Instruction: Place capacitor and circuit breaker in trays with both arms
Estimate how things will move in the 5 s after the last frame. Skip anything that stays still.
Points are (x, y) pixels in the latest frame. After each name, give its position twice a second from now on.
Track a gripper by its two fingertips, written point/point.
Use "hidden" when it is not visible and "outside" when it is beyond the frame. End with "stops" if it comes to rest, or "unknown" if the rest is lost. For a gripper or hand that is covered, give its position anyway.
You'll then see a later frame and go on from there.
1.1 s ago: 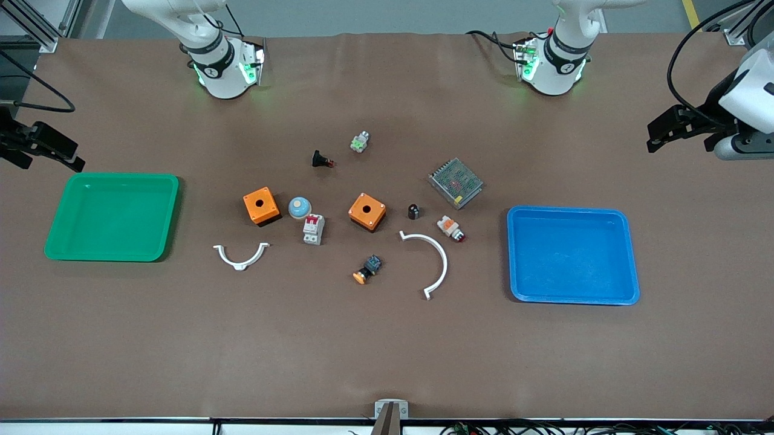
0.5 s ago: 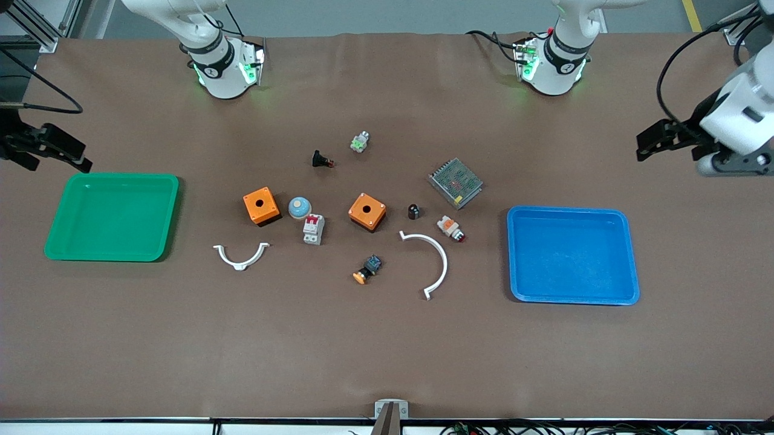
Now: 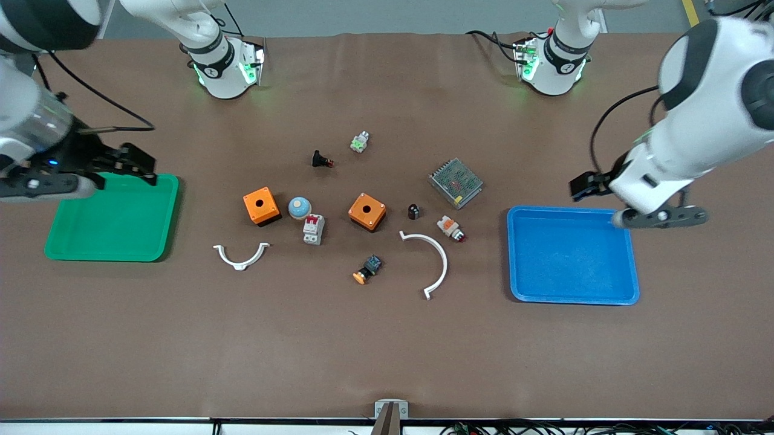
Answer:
white circuit breaker with red switches: (313, 228) (313, 228) (313, 228) (313, 228) (313, 228) (313, 228) (309, 227) (264, 214) (133, 212) (86, 214) (97, 211)
small black capacitor: (414, 211) (414, 211) (414, 211) hidden hidden hidden hidden (523, 237) (582, 241) (586, 246) (585, 247)
robot's left gripper: (576, 198)/(621, 196) (472, 223)/(507, 210) (422, 230)/(449, 212) (408, 222)/(430, 206) (407, 220)/(426, 207) (410, 217)/(419, 211) (440, 230)/(449, 222) (528, 237)/(537, 229) (587, 243)/(596, 236) (583, 250)/(591, 244) (583, 258)/(603, 242)
robot's right gripper: (107, 185)/(155, 181) (226, 206)/(267, 197) (284, 214)/(320, 211) (293, 224)/(325, 223) (294, 227)/(324, 227) (303, 227)/(321, 227) (306, 226)/(319, 227) (254, 208)/(269, 209) (117, 208)/(133, 209) (71, 211)/(87, 212) (85, 208)/(99, 208)

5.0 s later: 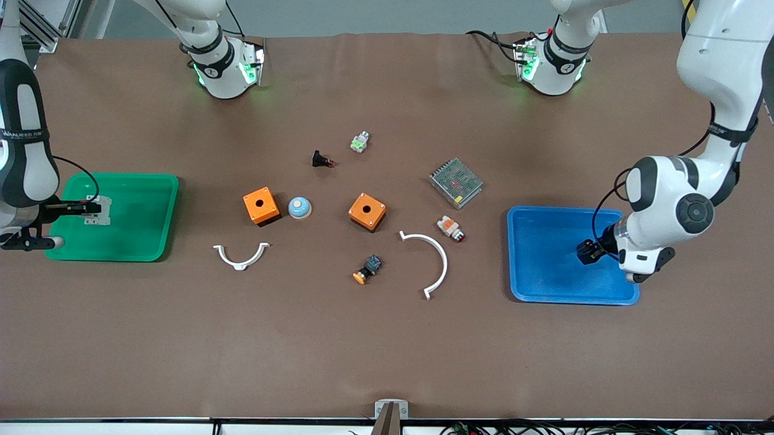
white circuit breaker with red switches: (97, 210) (108, 217) stops
robot's left gripper: (583, 257)/(601, 243) (643, 240)/(677, 221) (687, 209)/(735, 198) (689, 173)/(744, 167) (684, 158)/(737, 152) (681, 157)/(735, 152) (680, 158)/(733, 153) (674, 158)/(727, 154) (664, 154)/(715, 151) stops
robot's right gripper: (85, 208)/(98, 208) (98, 215)/(111, 215) (92, 215)/(113, 215) (60, 201)/(95, 201) (73, 176)/(114, 179) (71, 160)/(115, 162) (45, 157)/(91, 159) stops

